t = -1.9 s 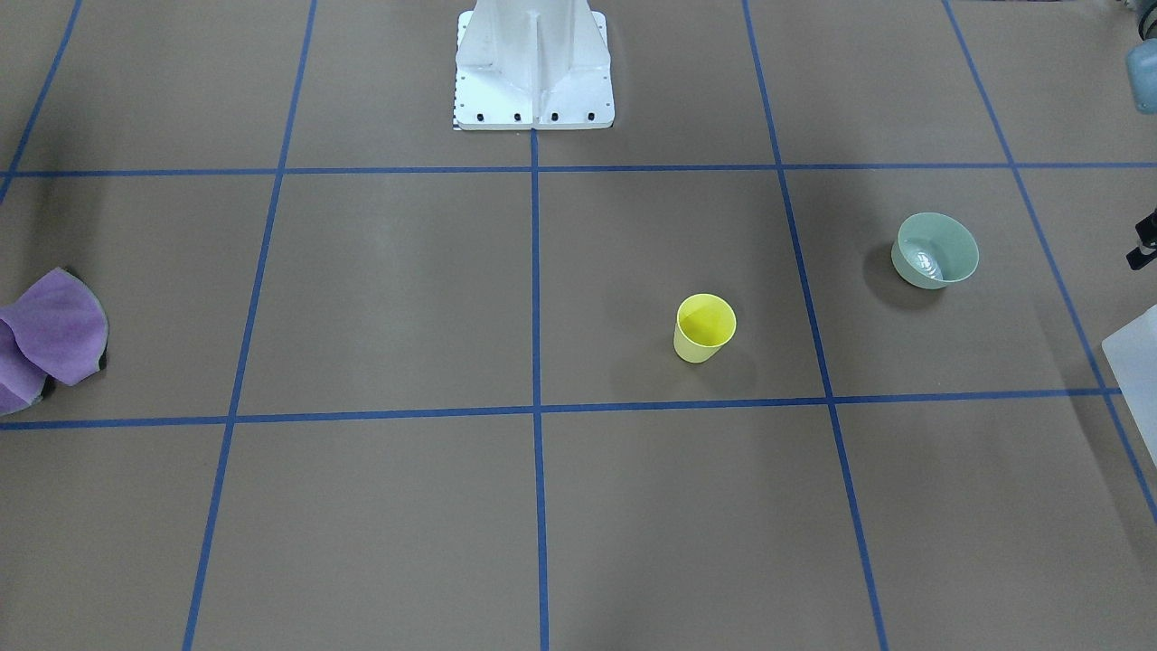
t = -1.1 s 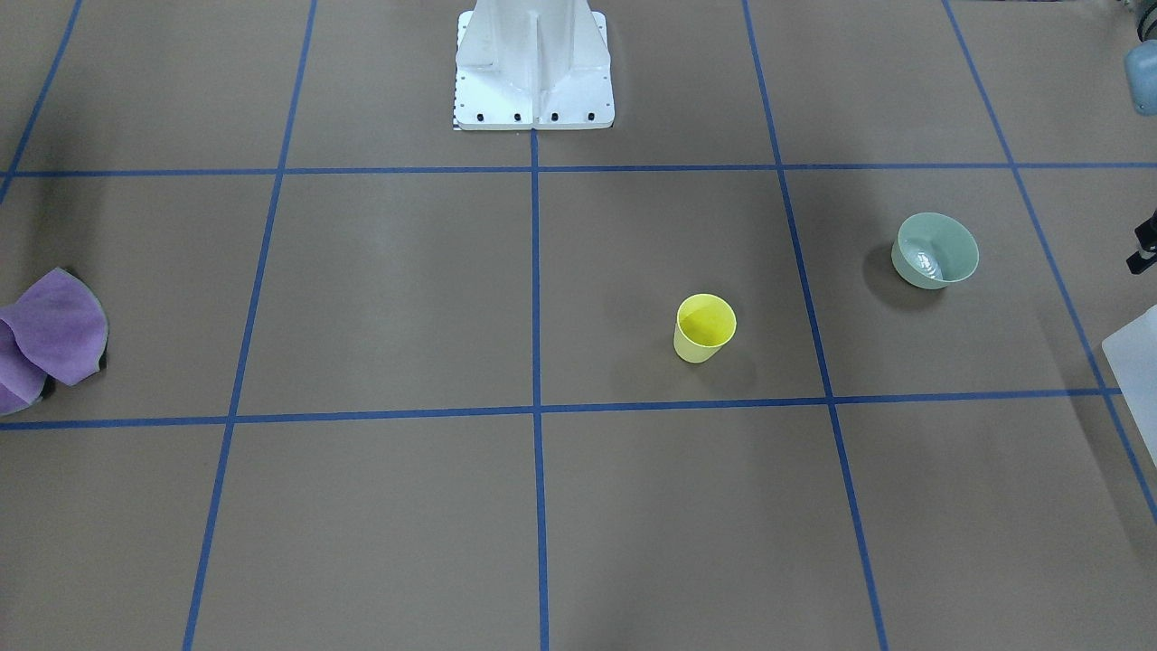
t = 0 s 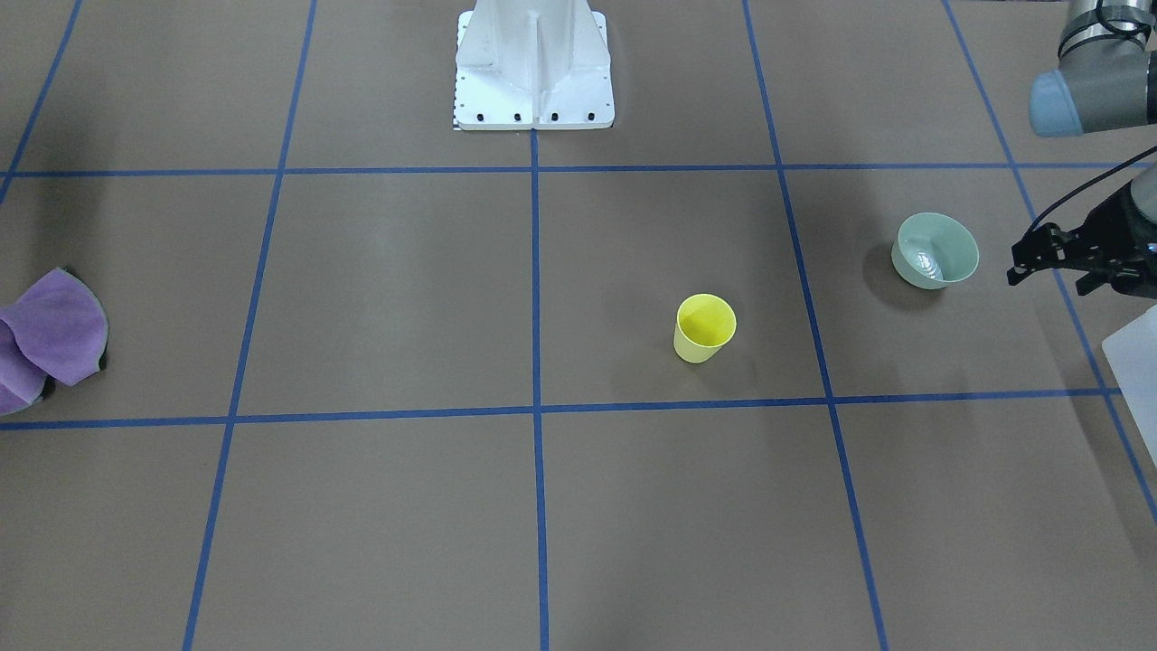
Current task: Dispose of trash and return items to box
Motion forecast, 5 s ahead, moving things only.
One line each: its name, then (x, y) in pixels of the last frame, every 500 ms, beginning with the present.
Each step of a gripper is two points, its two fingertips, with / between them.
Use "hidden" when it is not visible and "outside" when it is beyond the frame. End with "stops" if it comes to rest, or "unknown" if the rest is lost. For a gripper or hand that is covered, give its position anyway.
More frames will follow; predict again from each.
pale green bowl: (935, 251) (935, 251) (935, 251) (942, 252) (959, 255) (974, 257) hidden hidden hidden hidden hidden
robot's left gripper: (1074, 291)/(1010, 281) (1045, 296)/(986, 282) (1022, 289)/(965, 273) (998, 286)/(955, 273) (953, 266)/(951, 265) (1019, 272)/(1017, 272) outside outside outside outside outside

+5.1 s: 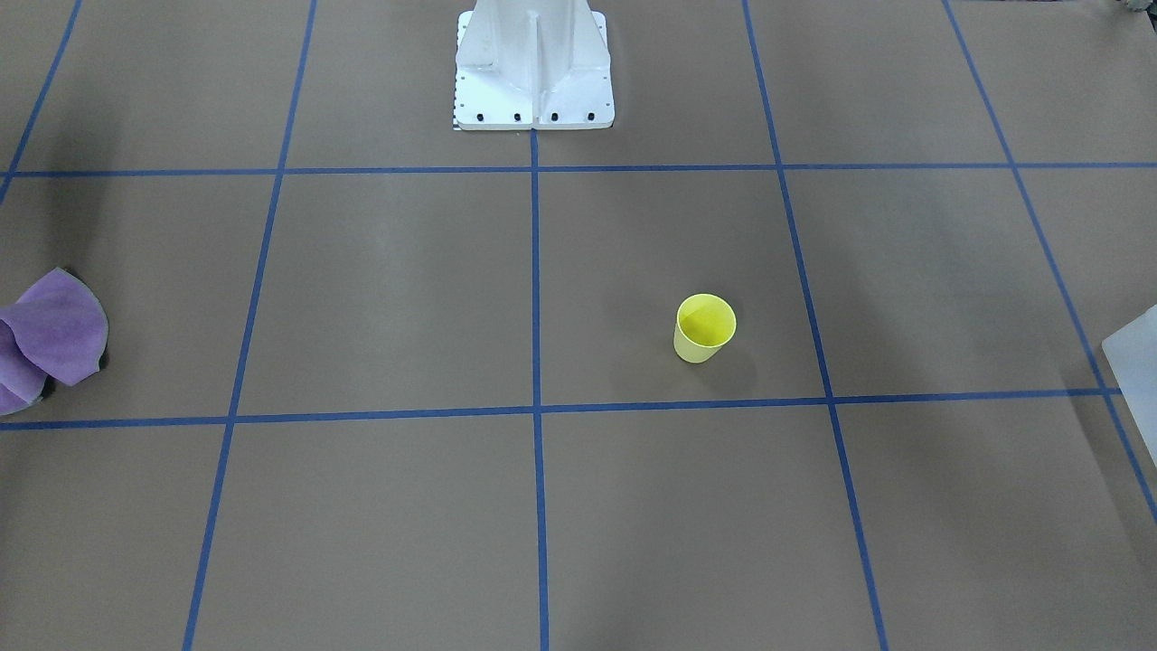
yellow cup: (703, 327) (703, 327) (703, 327) (703, 327) (703, 327) (703, 327) (703, 327) (703, 327) (720, 330) (749, 334) (848, 349)
robot's left gripper: outside outside (1010, 342)/(969, 348) (888, 300)/(847, 307) (791, 279)/(751, 287) (760, 288)/(720, 296) (758, 302)/(718, 311) (754, 315)/(718, 324) (728, 324)/(727, 324) (746, 324)/(745, 324) (867, 338)/(865, 338)
robot's right gripper: outside outside outside (30, 327)/outside (20, 328)/outside outside outside outside outside outside (35, 323)/outside

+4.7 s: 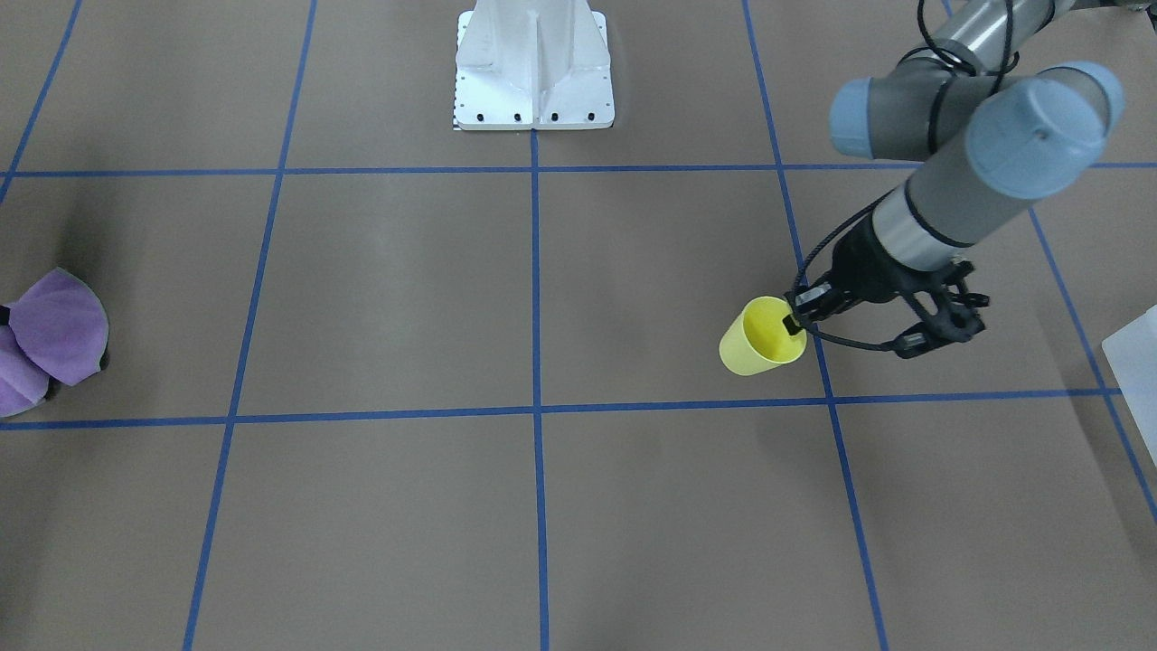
yellow cup: (761, 336) (913, 358) (1065, 380) hidden hidden hidden hidden hidden hidden hidden hidden
robot's left gripper: (786, 327)/(785, 327) (932, 344)/(931, 345) (1114, 360)/(1113, 360) outside outside outside outside outside outside outside outside
robot's right gripper: (6, 313)/outside (46, 325)/outside (44, 329)/(18, 330) (25, 330)/(21, 330) outside outside outside outside outside outside outside

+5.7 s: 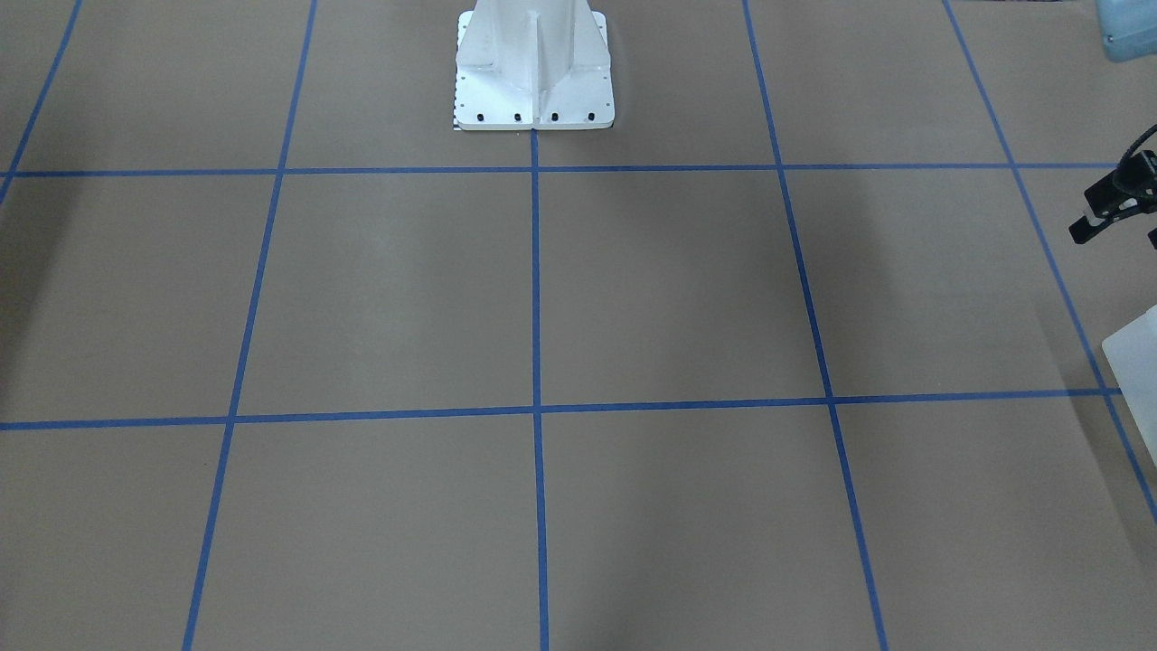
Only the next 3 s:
robot's left gripper: (1149, 246)/(1076, 239) outside/(1089, 196) outside/(1090, 173) outside/(1092, 174) outside/(1097, 182) outside/(1125, 191) outside/(1130, 198)

